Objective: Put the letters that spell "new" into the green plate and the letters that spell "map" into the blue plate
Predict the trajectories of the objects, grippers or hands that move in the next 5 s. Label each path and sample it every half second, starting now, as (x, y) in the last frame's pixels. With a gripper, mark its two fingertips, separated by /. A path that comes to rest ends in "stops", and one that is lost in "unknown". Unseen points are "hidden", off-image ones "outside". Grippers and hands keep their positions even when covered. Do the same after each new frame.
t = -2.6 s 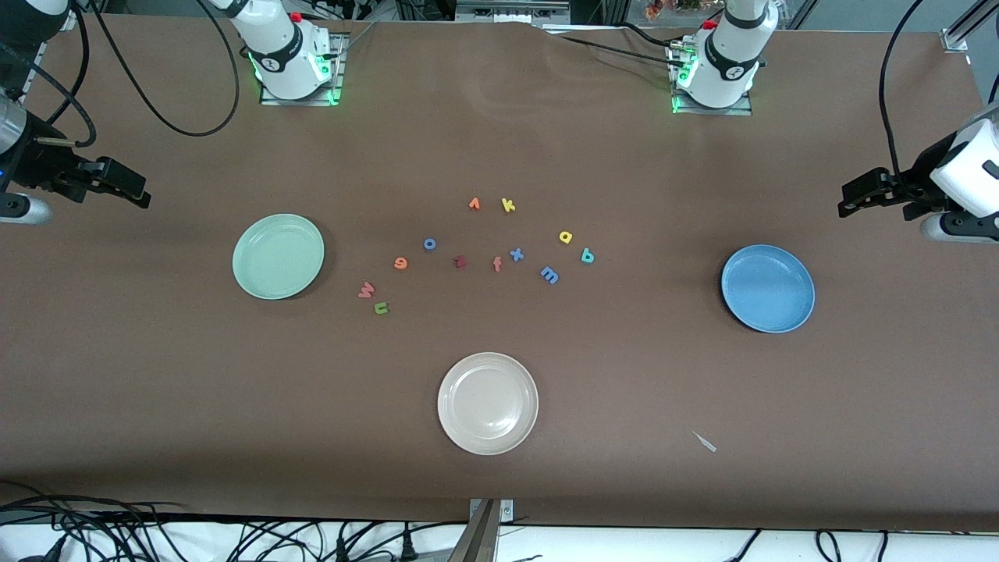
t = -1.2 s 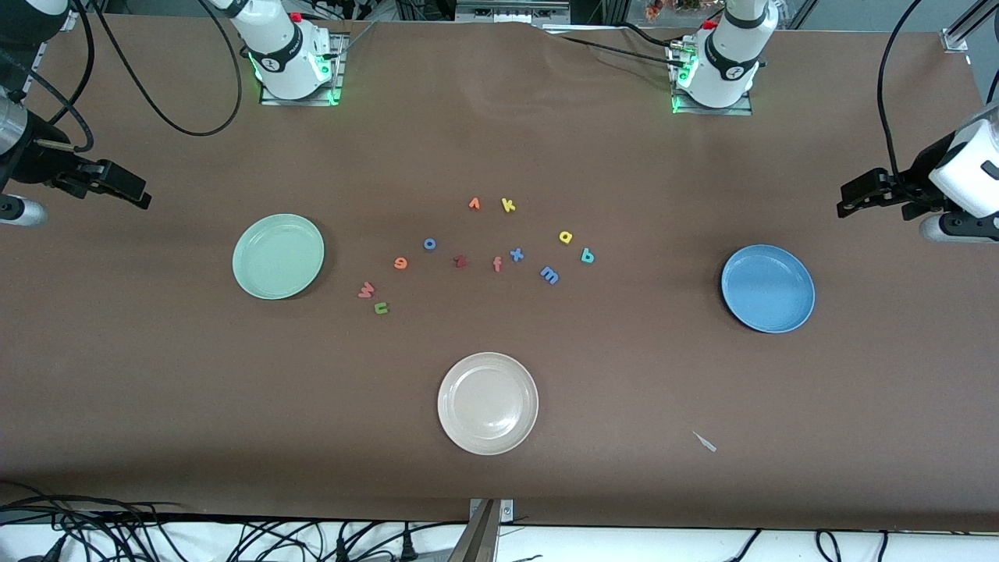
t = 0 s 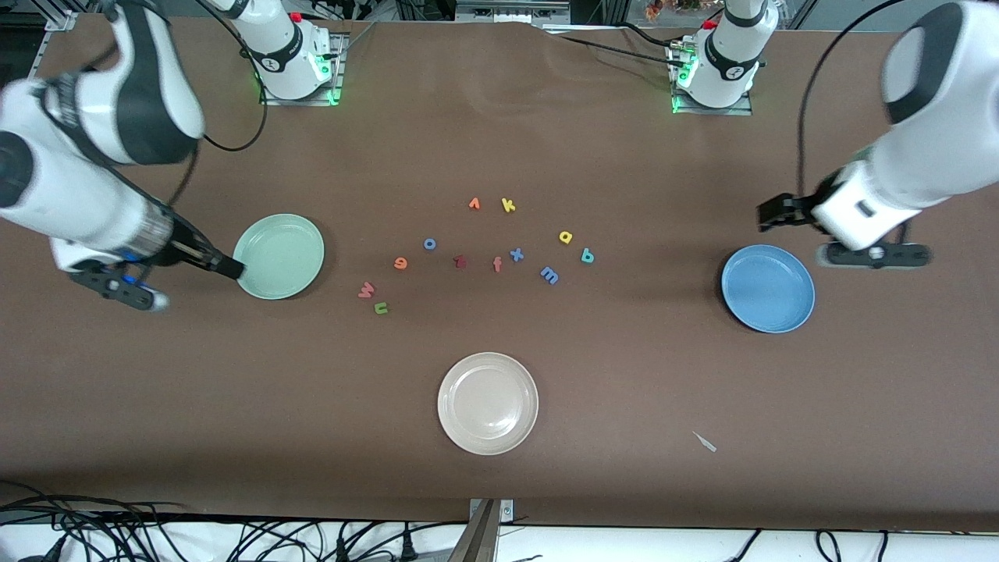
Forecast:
robot's left gripper: (762, 226)/(818, 227) (644, 236)/(695, 241) (586, 246)/(631, 248) (574, 242)/(615, 244) (567, 245)/(606, 247) (569, 247)/(605, 249) (574, 250)/(603, 251) (575, 252)/(599, 253) (577, 253)/(596, 254) (581, 254)/(593, 255) (595, 256)/(608, 257)
robot's right gripper: (194, 253)/(239, 273) (296, 288)/(321, 318) (363, 291)/(375, 319) (385, 292)/(393, 316) (376, 298)/(382, 319) (379, 308)/(382, 318) (310, 302)/(317, 312) (280, 261)/(287, 270) (280, 252)/(295, 270) (303, 256)/(329, 287) (355, 275)/(380, 298)

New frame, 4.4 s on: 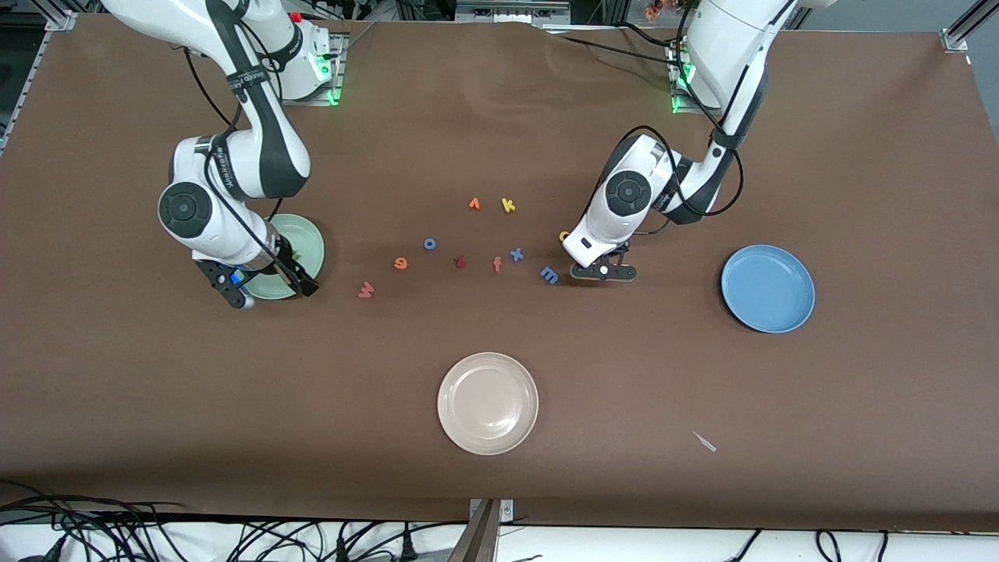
red letter w: (367, 290) (367, 290) (367, 290) hidden hidden hidden hidden hidden hidden hidden (258, 250)
robot's left gripper: (580, 254)/(593, 255) (584, 255)/(596, 256) (658, 265)/(670, 268) (749, 273)/(761, 279) (747, 270)/(769, 282) (680, 267)/(721, 279) (599, 248)/(640, 252) (550, 219)/(589, 222) (547, 225)/(585, 230) stops
robot's right gripper: (287, 254)/(313, 285) (344, 272)/(370, 298) (364, 276)/(386, 295) (358, 279)/(379, 297) (355, 282)/(374, 299) (359, 289)/(367, 297) (282, 271)/(293, 278) (246, 249)/(257, 253) (244, 245)/(269, 257) (309, 245)/(334, 265) (378, 256)/(397, 278)

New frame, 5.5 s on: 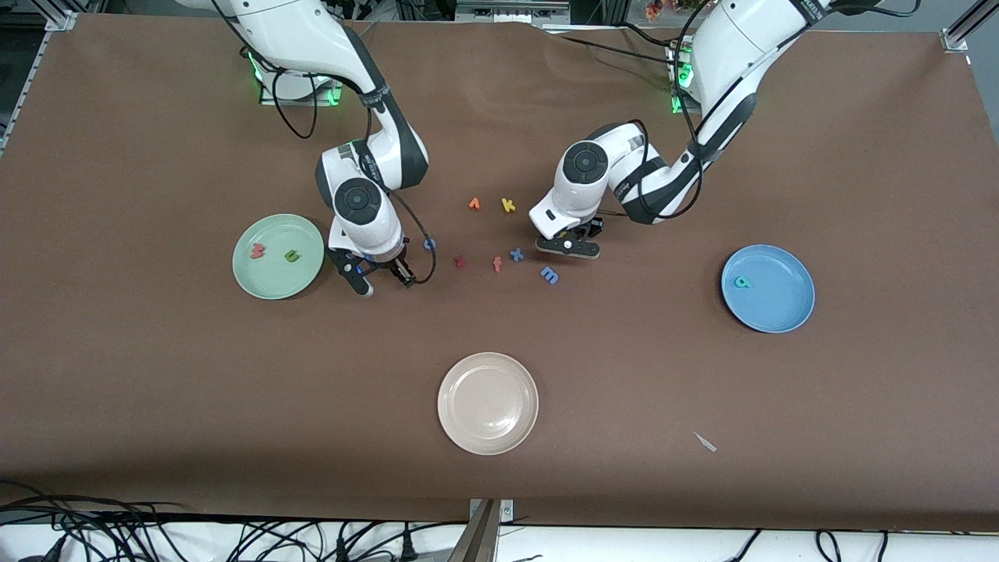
robot's left gripper: (552, 232)/(575, 236) (555, 235)/(571, 237) (557, 235)/(569, 237) (577, 253)/(589, 254) (643, 272)/(657, 274) (735, 277)/(749, 282) (745, 275)/(767, 288) (684, 274)/(724, 285) (592, 264)/(632, 264) (543, 263)/(578, 248) (540, 275)/(569, 252)
robot's right gripper: (388, 259)/(405, 280) (393, 259)/(407, 277) (397, 264)/(405, 273) (346, 265)/(355, 273) (267, 249)/(278, 255) (257, 239)/(277, 249) (222, 234)/(264, 253) (135, 235)/(192, 241) (107, 238)/(164, 241) (59, 205)/(120, 206) (76, 196)/(137, 197)

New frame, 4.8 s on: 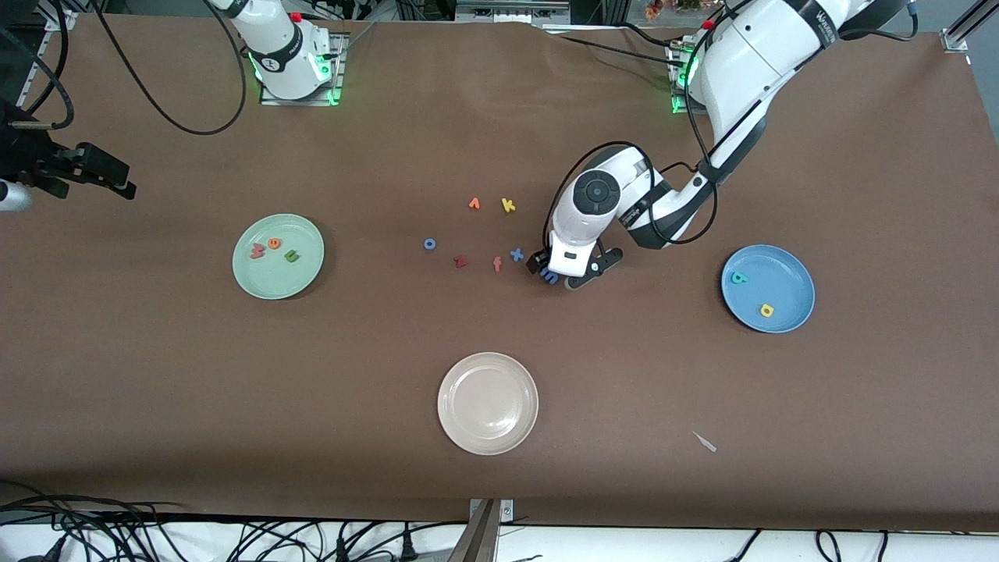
blue letter m: (549, 275) hidden hidden hidden hidden hidden hidden hidden hidden (757, 279) (757, 279)
robot's left gripper: (537, 267)/(568, 247) (543, 282)/(572, 257) (536, 279)/(562, 255) (537, 283)/(558, 264) (541, 280)/(552, 270) (553, 283)/(562, 276) (632, 275)/(644, 272) (716, 275)/(729, 277) (756, 274)/(774, 281) (781, 263)/(825, 279) (808, 256)/(856, 266)

